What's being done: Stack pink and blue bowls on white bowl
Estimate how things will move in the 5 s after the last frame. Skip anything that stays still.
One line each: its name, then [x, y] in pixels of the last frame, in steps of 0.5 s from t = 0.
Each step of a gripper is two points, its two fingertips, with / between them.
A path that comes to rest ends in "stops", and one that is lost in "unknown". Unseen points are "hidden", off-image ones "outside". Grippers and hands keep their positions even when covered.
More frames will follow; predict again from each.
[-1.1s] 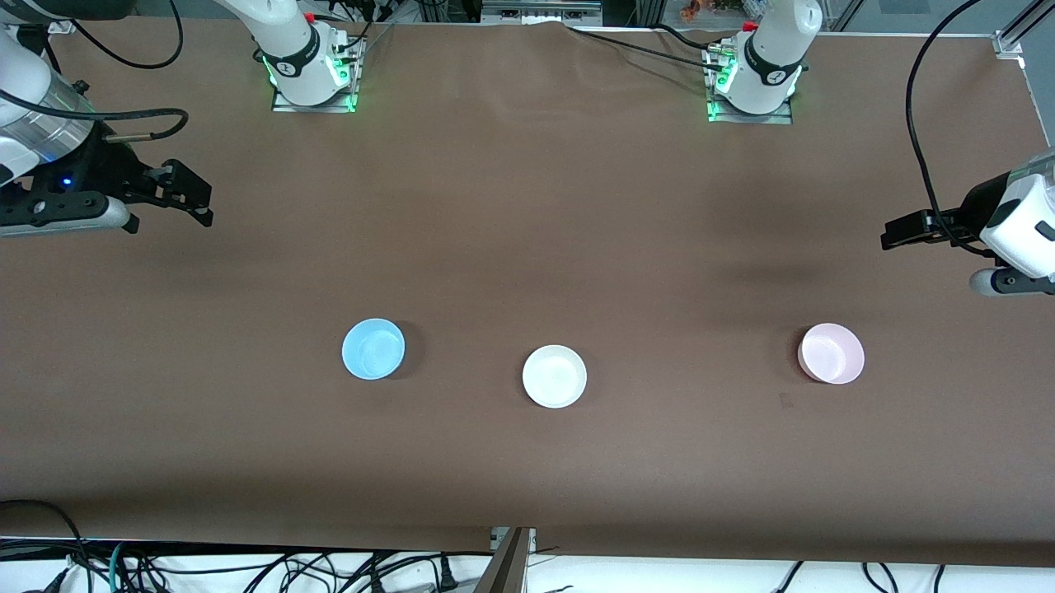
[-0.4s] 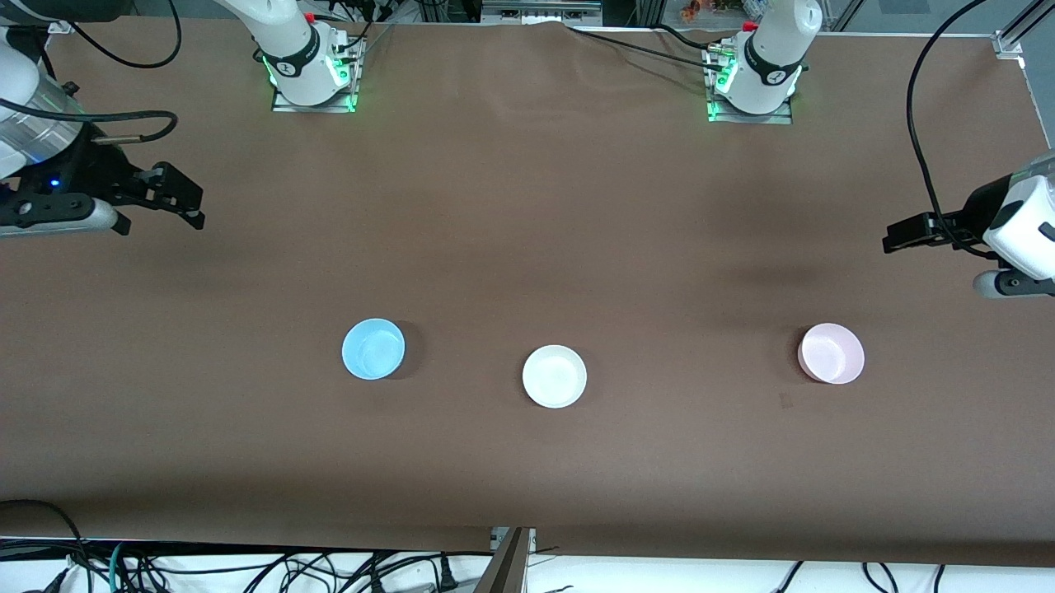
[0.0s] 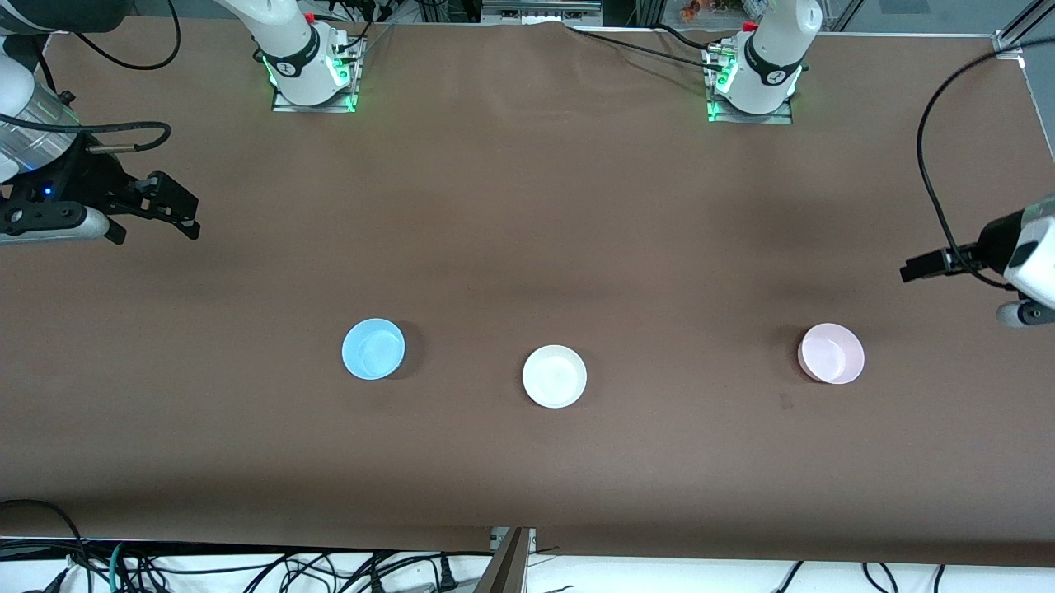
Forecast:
pink bowl: [831, 352] [831, 352] [831, 352] [831, 352] [831, 352] [831, 362] [791, 380] [661, 378] [582, 369] [570, 370] [558, 370]
blue bowl: [373, 349] [373, 349] [373, 349] [373, 349] [373, 349] [373, 349] [373, 349] [373, 349] [377, 351] [390, 354] [403, 358]
robot's left gripper: [904, 276]/[961, 267] [877, 320]/[924, 315] [857, 347]/[898, 344] [845, 362]/[875, 360] [848, 362]/[865, 361] [855, 361]/[857, 361] [821, 377]/[822, 377] [680, 370]/[681, 369] [589, 363]/[591, 362] [575, 361]/[576, 361] [577, 361]/[579, 361]
robot's right gripper: [127, 239]/[194, 235] [127, 240]/[195, 236] [125, 246]/[193, 242] [131, 252]/[199, 248] [172, 273]/[234, 268] [214, 295]/[270, 289] [309, 346]/[356, 339] [323, 360]/[364, 354] [343, 358]/[355, 357] [347, 362]/[348, 362] [357, 363]/[358, 363]

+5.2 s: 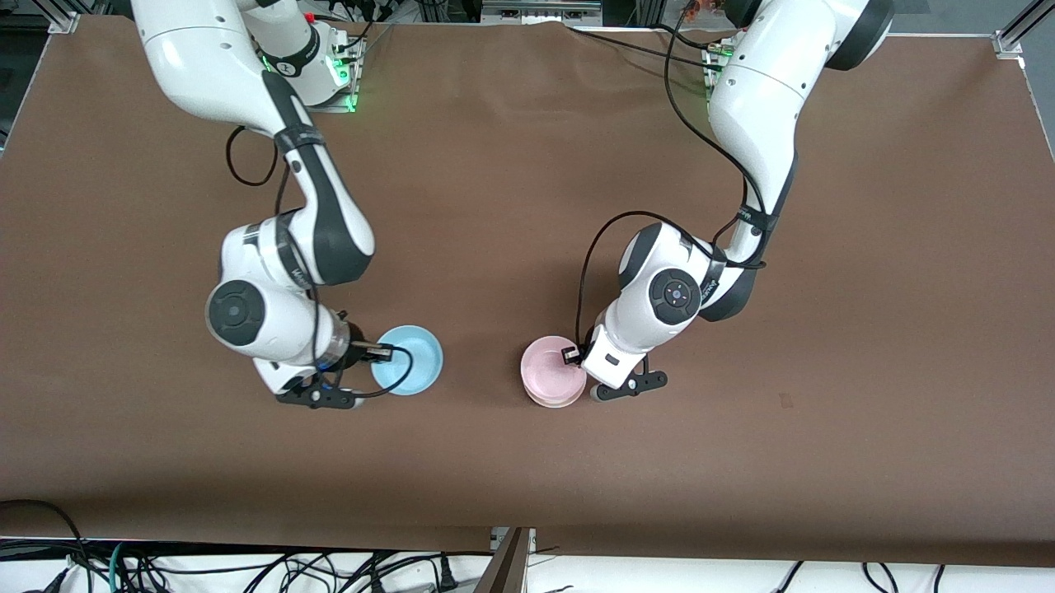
blue bowl: [407, 359] [434, 358] [474, 361] [531, 368] [554, 369] stops
robot's left gripper: [579, 361]/[580, 361] [577, 360]/[584, 359] [609, 366]/[646, 353] [793, 326]/[847, 313] [902, 278]/[962, 267] [897, 254]/[956, 246] [892, 248]/[951, 240] [890, 249]/[949, 241] stops
robot's right gripper: [377, 358]/[378, 358] [411, 350]/[413, 350] [438, 348]/[439, 348] [505, 352]/[506, 352] [538, 354]/[539, 354] [529, 352]/[530, 353] [529, 352]/[530, 352] [526, 350]/[531, 354] [504, 346]/[534, 367] [399, 354]/[445, 371] [236, 272]/[293, 277]

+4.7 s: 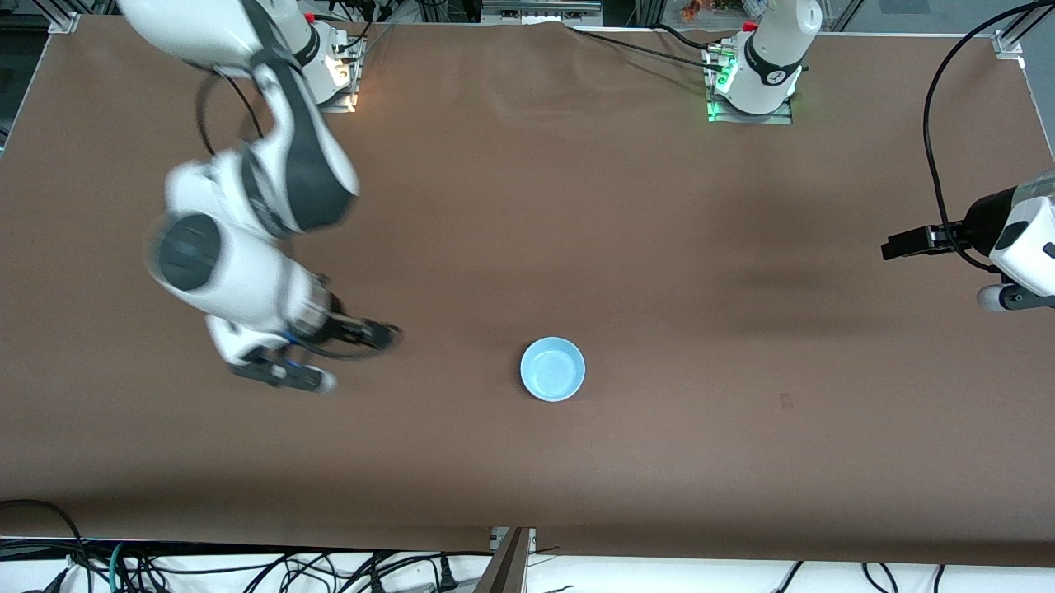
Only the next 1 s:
robot's right gripper: [329, 334]/[381, 345] [154, 216]/[215, 215] [130, 213]/[195, 212]

